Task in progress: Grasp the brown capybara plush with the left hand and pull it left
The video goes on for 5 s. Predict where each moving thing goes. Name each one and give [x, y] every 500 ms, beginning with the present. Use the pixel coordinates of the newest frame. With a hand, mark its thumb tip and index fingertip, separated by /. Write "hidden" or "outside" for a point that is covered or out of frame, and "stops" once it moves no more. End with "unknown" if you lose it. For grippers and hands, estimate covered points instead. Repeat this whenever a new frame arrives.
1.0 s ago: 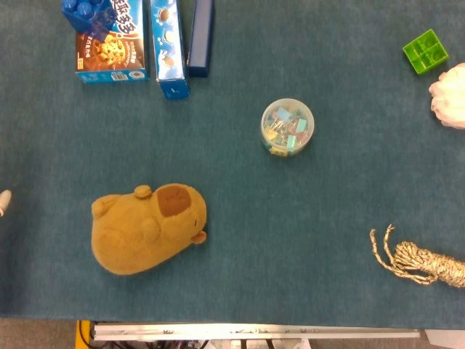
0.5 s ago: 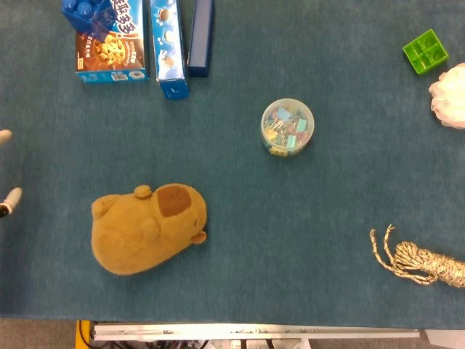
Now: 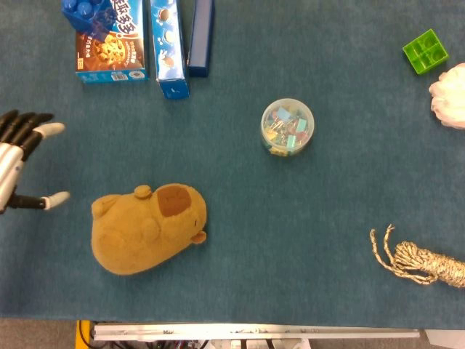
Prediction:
left robot hand: [68, 195]/[63, 127] [108, 188]/[112, 133] [121, 205]/[124, 150] [133, 218]/[136, 162] [159, 225]/[162, 168] [169, 231]/[172, 175] [166, 232]/[170, 174] [168, 231]/[173, 171] [166, 231]/[168, 173] [173, 233]/[176, 172] [172, 235]/[175, 176]

